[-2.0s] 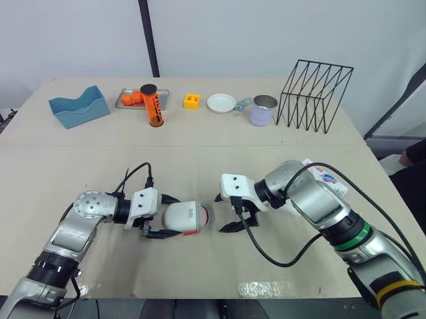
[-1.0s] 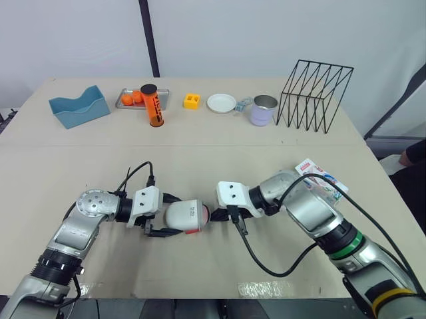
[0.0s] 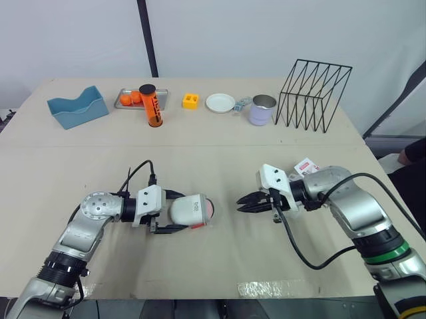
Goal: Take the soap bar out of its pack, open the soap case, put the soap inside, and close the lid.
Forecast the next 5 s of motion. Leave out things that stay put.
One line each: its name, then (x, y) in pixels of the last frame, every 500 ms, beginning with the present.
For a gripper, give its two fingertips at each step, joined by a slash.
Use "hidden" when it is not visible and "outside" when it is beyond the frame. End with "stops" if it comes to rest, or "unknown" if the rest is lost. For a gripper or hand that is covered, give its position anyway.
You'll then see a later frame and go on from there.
white soap case body with red strap: (190, 210) (193, 205) (197, 202) (199, 202) (199, 202) (199, 201) (200, 201) (210, 192) (220, 183) (220, 185) (219, 188)
pink soap bar: (195, 209) (198, 205) (202, 201) (203, 201) (204, 200) (204, 200) (204, 199) (215, 190) (226, 181) (225, 182) (223, 185)
left gripper: (188, 197)/(189, 226) (191, 193)/(193, 222) (195, 190)/(197, 219) (197, 189)/(200, 219) (198, 189)/(200, 218) (198, 188)/(201, 217) (198, 187)/(201, 217) (193, 181)/(197, 209) (188, 175)/(193, 202) (202, 177)/(209, 204) (211, 173)/(220, 198)
right gripper: (236, 203)/(237, 209) (232, 212)/(226, 222) (216, 209)/(209, 213) (210, 208)/(203, 207) (208, 208)/(202, 205) (208, 207)/(202, 205) (208, 207)/(202, 204) (215, 189)/(214, 198) (221, 172)/(227, 191) (220, 175)/(230, 192) (217, 178)/(228, 194)

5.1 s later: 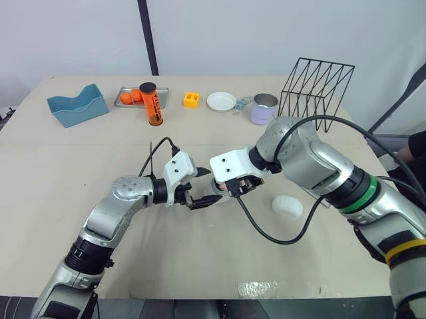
white soap case body with red strap: (219, 189) (218, 188) (218, 188) (217, 188) (217, 187) (217, 187) (211, 190) (203, 195) (199, 202) (198, 208) (198, 212)
pink soap bar: (223, 185) (222, 185) (222, 184) (222, 184) (222, 183) (222, 183) (213, 186) (204, 191) (200, 198) (198, 204) (199, 209)
left gripper: (212, 171)/(222, 197) (216, 175)/(226, 201) (216, 175)/(226, 198) (217, 174)/(227, 196) (218, 177)/(226, 193) (218, 177)/(226, 193) (208, 179)/(215, 197) (199, 185)/(207, 202) (195, 191)/(202, 209) (194, 196)/(200, 216) (194, 200)/(200, 221)
right gripper: (217, 178)/(228, 195) (216, 177)/(228, 193) (216, 176)/(227, 193) (216, 176)/(227, 193) (216, 176)/(227, 193) (215, 175)/(227, 194) (224, 174)/(231, 200) (230, 181)/(234, 212) (234, 184)/(235, 216) (259, 177)/(256, 207) (278, 179)/(274, 208)

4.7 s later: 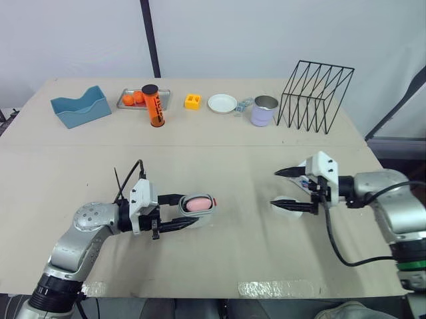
white soap case body with red strap: (197, 210) (199, 214) (202, 218) (203, 219) (204, 221) (204, 219) (208, 214) (214, 211) stops
pink soap bar: (198, 207) (200, 211) (202, 215) (204, 216) (205, 217) (205, 216) (209, 211) (215, 208) hidden hidden hidden
white soap case lid: (287, 206) (287, 206) (287, 206) (287, 206) (287, 206) (282, 203) (248, 183) (225, 190) (218, 199) (216, 204) (216, 205)
left gripper: (193, 198)/(199, 219) (195, 202)/(201, 223) (198, 205)/(202, 227) (199, 207)/(204, 229) (201, 208)/(205, 230) (200, 206)/(205, 228) (205, 201)/(209, 223) (211, 199)/(216, 219) stops
right gripper: (274, 173)/(270, 202) (281, 183)/(278, 212) (288, 193)/(286, 221) (288, 195)/(284, 221) (287, 196)/(282, 220) (282, 194)/(278, 213) (248, 171)/(249, 194) (224, 176)/(226, 201) (215, 186)/(219, 210) (213, 190)/(217, 214) (214, 192)/(218, 215)

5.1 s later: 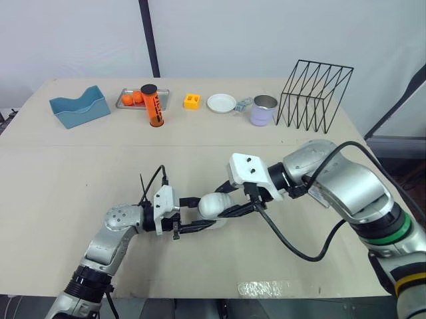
right gripper: (214, 192)/(218, 215) (212, 192)/(216, 216) (212, 192)/(216, 216) (213, 192)/(217, 216) (213, 192)/(217, 216) (214, 193)/(218, 218) (216, 195)/(220, 226) (218, 198)/(223, 235) (222, 197)/(226, 228) (226, 194)/(229, 212) (231, 190)/(232, 197)

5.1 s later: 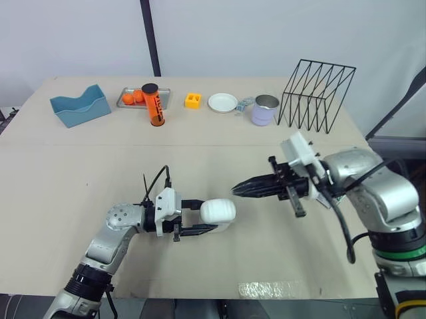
white soap case body with red strap: (216, 216) (215, 216) (215, 216) (214, 217) (214, 217) (213, 217) (213, 217) (212, 217) (210, 217) (205, 215) (202, 221)
white soap case lid: (218, 211) (217, 211) (217, 212) (216, 212) (215, 211) (215, 212) (215, 212) (213, 210) (210, 205) (204, 192) (202, 195)
left gripper: (214, 205)/(218, 226) (213, 205)/(218, 226) (213, 205)/(217, 226) (212, 205)/(217, 227) (212, 205)/(216, 227) (211, 206)/(215, 227) (211, 206)/(215, 227) (209, 206)/(214, 226) (207, 205)/(212, 223) (205, 205)/(208, 209) (204, 212)/(207, 211)
right gripper: (232, 189)/(233, 193) (226, 195)/(227, 199) (220, 200)/(222, 204) (215, 204)/(217, 208) (214, 202)/(215, 206) (224, 194)/(225, 198) (243, 186)/(245, 203) (249, 190)/(254, 228) (248, 193)/(256, 233) (244, 189)/(251, 229) (241, 188)/(248, 228)

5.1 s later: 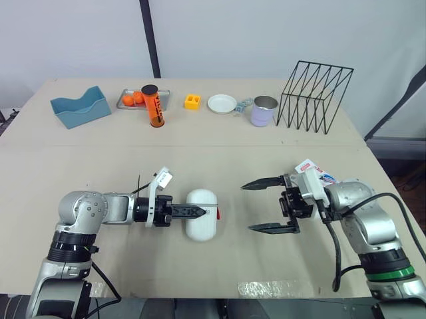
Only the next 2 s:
left gripper: (204, 214)/(206, 212) (204, 214)/(207, 215) (188, 207)/(196, 217) (162, 197)/(175, 214) (147, 193)/(166, 210)
right gripper: (240, 187)/(248, 227) (240, 190)/(248, 229) (241, 187)/(247, 226) (246, 184)/(244, 217) (252, 185)/(241, 212)

